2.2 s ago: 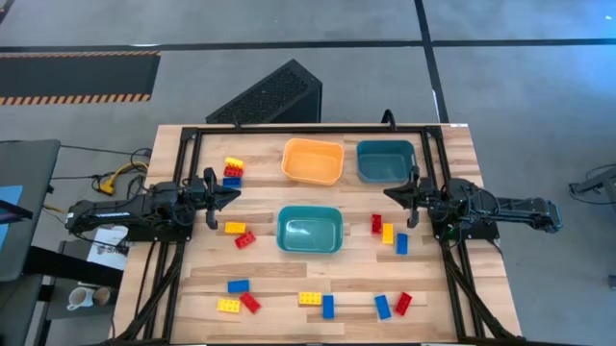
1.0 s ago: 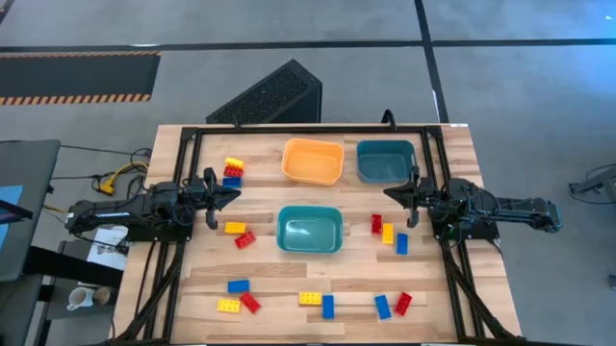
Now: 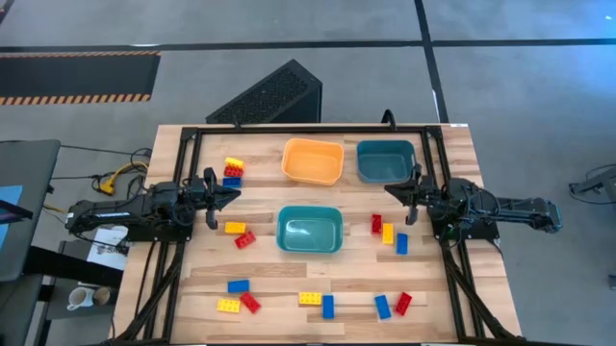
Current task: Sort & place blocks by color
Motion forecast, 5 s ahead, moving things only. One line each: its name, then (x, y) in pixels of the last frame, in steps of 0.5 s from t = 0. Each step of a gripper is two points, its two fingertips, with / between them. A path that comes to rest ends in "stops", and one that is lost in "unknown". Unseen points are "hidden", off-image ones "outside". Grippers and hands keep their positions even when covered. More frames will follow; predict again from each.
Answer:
robot's right gripper: (384, 189)/(384, 187) (385, 186)/(385, 185) (385, 186)/(385, 185) (385, 187)/(385, 185) (385, 185)/(385, 184) (392, 172)/(393, 170) (385, 164)/(386, 163) (396, 196)/(401, 193) (394, 219)/(410, 213) (399, 237)/(416, 235) (395, 244)/(412, 241)

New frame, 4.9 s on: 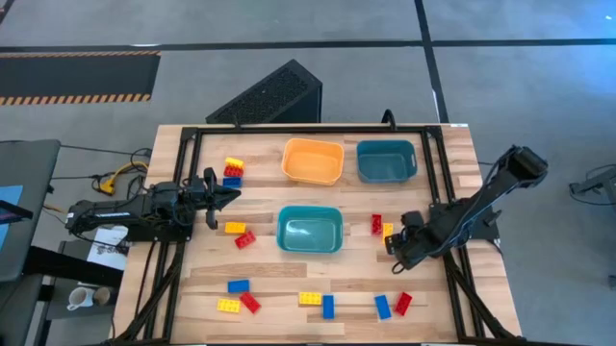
blue block: hidden (400, 242) (400, 197) (383, 156) (385, 156) (375, 169) stops
robot's right gripper: (395, 243)/(412, 240) (399, 246)/(405, 245) (394, 199)/(401, 197) (379, 158)/(385, 155) (379, 161)/(387, 159) (373, 161)/(386, 156) (351, 175)/(358, 163) (340, 187)/(347, 173) (335, 187)/(342, 173) stops

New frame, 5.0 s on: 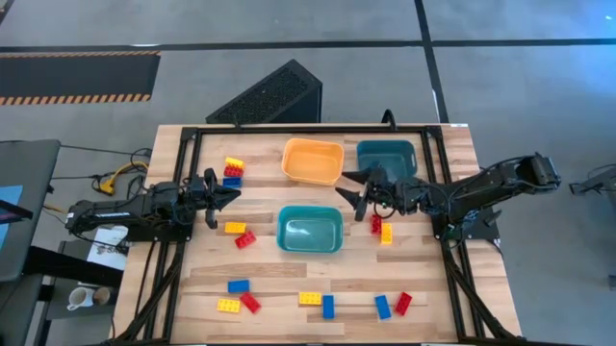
yellow block: (235, 163) (235, 163) (235, 163) (235, 163) (235, 163) (235, 163) (235, 163) (234, 162) (235, 159) (243, 145) (283, 143)
robot's left gripper: (241, 193)/(241, 193) (241, 192)/(241, 192) (237, 181)/(239, 190) (230, 163)/(240, 174) (235, 153)/(245, 164) (231, 153)/(240, 165) (230, 156)/(238, 168) (230, 152)/(239, 165) (232, 154)/(239, 163) (245, 145)/(247, 148) (284, 144)/(285, 149)

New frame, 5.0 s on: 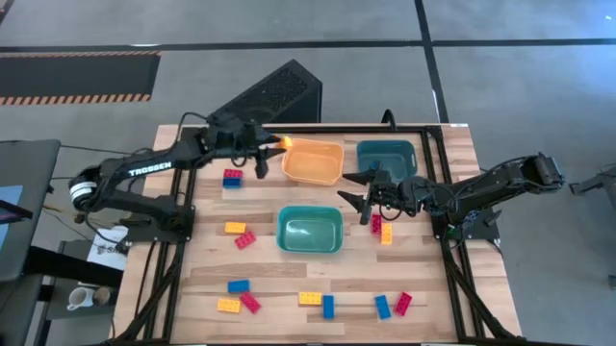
yellow block: (283, 143) (306, 154) (305, 153) (310, 161) stops
robot's left gripper: (284, 144)/(285, 149) (306, 153)/(307, 157) (306, 150)/(309, 160) (294, 144)/(297, 157) (270, 165)/(272, 174) (266, 181)/(266, 189) (264, 180)/(264, 188) (264, 180)/(264, 187) (264, 180)/(264, 188) (264, 179)/(264, 187) (264, 191)/(264, 199)
robot's right gripper: (337, 192)/(342, 176) (337, 193)/(342, 177) (337, 193)/(342, 177) (337, 194)/(342, 177) (337, 194)/(342, 177) (337, 189)/(344, 175) (337, 190)/(344, 177) (337, 191)/(343, 177) (337, 192)/(343, 178) (340, 191)/(348, 180) (367, 205)/(379, 196)

